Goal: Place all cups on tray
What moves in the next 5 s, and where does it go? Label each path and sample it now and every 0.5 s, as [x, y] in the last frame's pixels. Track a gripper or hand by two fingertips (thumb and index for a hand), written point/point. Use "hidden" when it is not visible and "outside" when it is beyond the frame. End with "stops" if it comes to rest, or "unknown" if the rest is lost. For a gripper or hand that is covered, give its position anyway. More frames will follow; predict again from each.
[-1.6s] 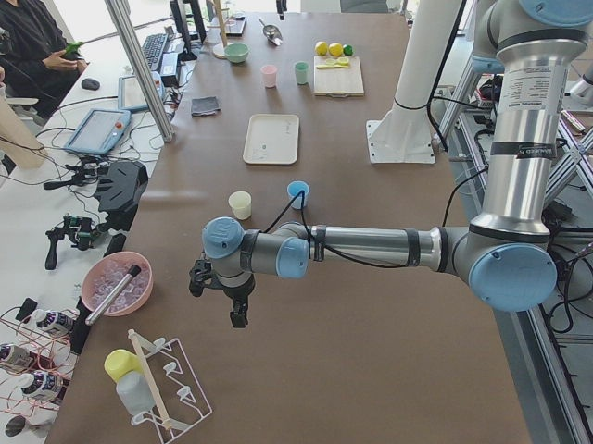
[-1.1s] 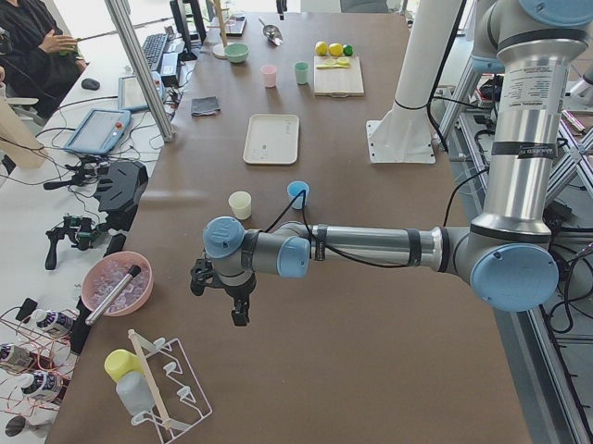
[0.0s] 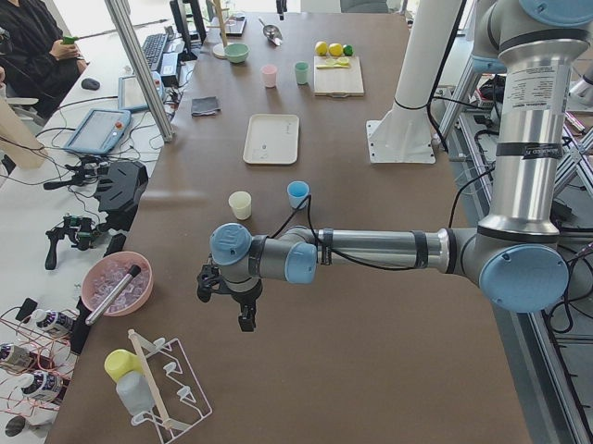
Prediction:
green-handled reacher tool: [111, 31] [94, 38] [80, 42] [89, 31] [99, 23] [107, 28] [115, 33] [118, 34] [118, 33] [117, 34] [113, 36]
hand on the left: [63, 40]/[77, 47] [60, 38]/[74, 47] [57, 37]/[71, 46] [59, 40]/[72, 46] [62, 42]/[74, 47] [64, 44]/[77, 50] [67, 47]/[81, 53] [69, 46]/[81, 53] [71, 45]/[79, 51] [71, 47]/[80, 53] [71, 50]/[82, 57]
robot's left gripper: [252, 326]/[256, 294] [251, 326]/[255, 294] [250, 325]/[254, 294] [250, 323]/[254, 291] [249, 322]/[254, 290] [248, 315]/[253, 284] [257, 278]/[256, 249] [282, 231]/[277, 207] [307, 201]/[302, 181] [306, 200]/[302, 181] [300, 207]/[297, 188]

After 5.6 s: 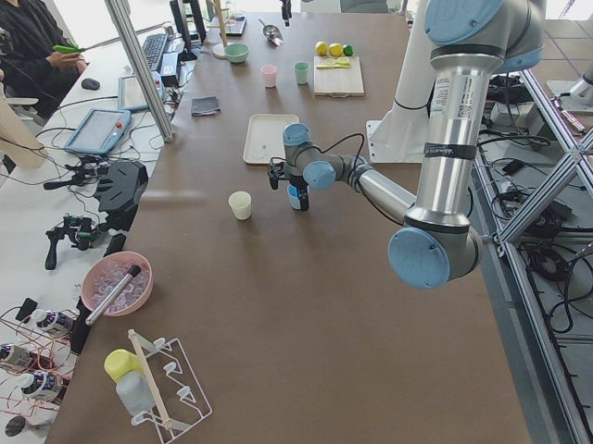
blue cup: [297, 195] [297, 188] [297, 181] [289, 166] [279, 149] [276, 143] stops
hand on the left: [69, 53]/[82, 55] [68, 61]/[79, 66] [67, 70]/[76, 77] [71, 68]/[79, 74] [75, 64]/[83, 69] [75, 59]/[83, 65] [73, 53]/[82, 61] [73, 55]/[82, 62] [73, 59]/[82, 65] stops
robot's left gripper: [304, 211]/[300, 192] [303, 204]/[302, 200] [302, 189]/[302, 188] [290, 168]/[289, 167] [281, 153]/[281, 153] [279, 145]/[279, 145] [280, 146]/[280, 144] [278, 146]/[273, 135] [269, 150]/[262, 132] [256, 168]/[253, 149] [248, 179]/[248, 158]
robot's right gripper: [287, 27]/[289, 19] [287, 27]/[290, 19] [287, 27]/[289, 20] [285, 28]/[287, 20] [283, 29]/[285, 22] [283, 30]/[285, 23] [283, 31]/[285, 23] [282, 34]/[284, 27] [280, 44]/[282, 36] [286, 54]/[285, 45] [297, 52]/[296, 43]

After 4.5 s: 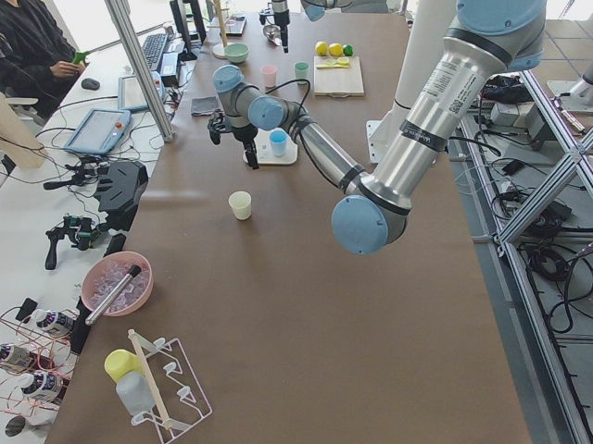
green cup: [301, 72] [301, 72] [301, 72] [301, 72] [301, 72] [301, 72] [300, 78] [299, 84] [297, 92] [290, 103] [291, 109]
robot's left gripper: [256, 168]/[253, 149] [248, 179]/[248, 158] [248, 180]/[248, 160] [248, 183]/[248, 162] [248, 183]/[248, 162] [248, 184]/[249, 163] [249, 184]/[249, 163] [245, 186]/[246, 165] [230, 199]/[235, 177] [220, 212]/[227, 188] [217, 219]/[224, 195]
robot's right gripper: [286, 54]/[286, 45] [297, 52]/[297, 43] [305, 58]/[304, 50] [302, 63]/[302, 54] [301, 67]/[301, 58] [302, 70]/[302, 64] [301, 68]/[301, 68] [297, 70]/[297, 70] [297, 88]/[297, 88] [290, 98]/[290, 98] [290, 110]/[290, 110]

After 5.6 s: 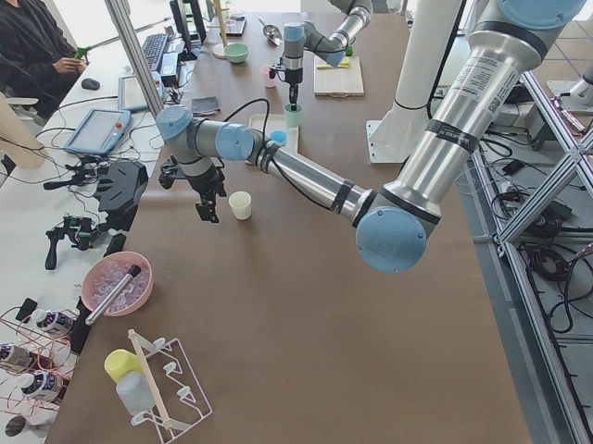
hand on the left: [75, 58]/[82, 63] [74, 57]/[82, 61] [75, 56]/[82, 61] [76, 56]/[83, 61] [75, 59]/[83, 63] [75, 60]/[82, 64] [76, 57]/[82, 64] [74, 59]/[81, 66] [73, 60]/[79, 67] [70, 52]/[76, 60] [66, 44]/[72, 53]
robot's left gripper: [216, 222]/[224, 198] [216, 222]/[223, 198] [212, 230]/[220, 205] [208, 244]/[217, 219] [220, 244]/[225, 220] [239, 226]/[242, 204] [244, 223]/[248, 203] [241, 227]/[245, 206] [242, 226]/[245, 206] [242, 223]/[245, 205] [242, 213]/[242, 209]
robot's right gripper: [292, 112]/[292, 111] [291, 112]/[291, 112] [288, 111]/[289, 105] [277, 93]/[281, 85] [274, 76]/[277, 69] [274, 71]/[276, 64] stops

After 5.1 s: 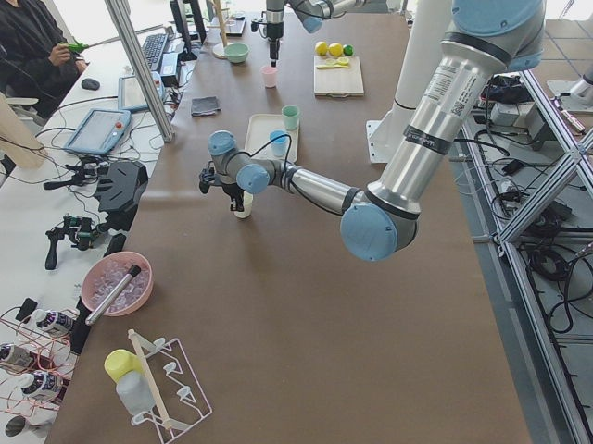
cream cup: [242, 203] [241, 180] [244, 158] [252, 143] [254, 144] stops
hand on the left: [66, 43]/[71, 53] [69, 46]/[75, 55] [71, 48]/[77, 56] [71, 48]/[77, 57] [71, 50]/[77, 58] [71, 51]/[77, 59] [71, 52]/[77, 60] [71, 53]/[77, 62] [71, 54]/[77, 63] [71, 53]/[77, 61] [71, 51]/[76, 59]
robot's left gripper: [241, 212]/[242, 209] [235, 188]/[235, 187] [248, 160]/[248, 159] [254, 149]/[254, 148] [260, 147]/[260, 146] [257, 151]/[255, 139] [241, 153]/[239, 136] [237, 157]/[235, 139] stops
robot's right gripper: [273, 68]/[275, 61] [272, 66]/[275, 60] [271, 66]/[274, 59] [271, 65]/[274, 59] [271, 66]/[274, 59] [271, 66]/[274, 59] [266, 68]/[267, 60] [260, 66]/[261, 57] [263, 66]/[264, 57] [267, 67]/[267, 58] [269, 71]/[269, 62]

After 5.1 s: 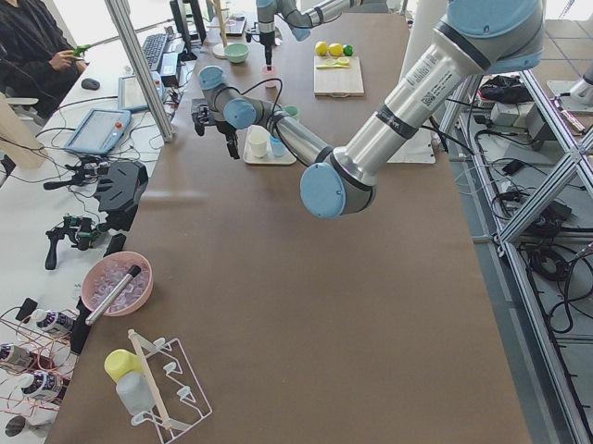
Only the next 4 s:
pink cup: [269, 76] [268, 75] [267, 73] [267, 72] [265, 83] [264, 94] [264, 103] [266, 109] [267, 115]
robot's left gripper: [237, 159]/[235, 141] [237, 158]/[235, 140] [237, 157]/[235, 139] [234, 155]/[232, 137] [227, 163]/[228, 144] [222, 177]/[224, 156] [221, 179]/[223, 158] [220, 182]/[222, 160] [218, 188]/[221, 167]
robot's right gripper: [269, 71]/[269, 62] [268, 72]/[268, 64] [268, 71]/[268, 69] [267, 66]/[267, 66] [263, 70]/[263, 70] [262, 87]/[262, 87] [265, 99]/[265, 99] [268, 108]/[269, 108] [268, 108]/[270, 103]

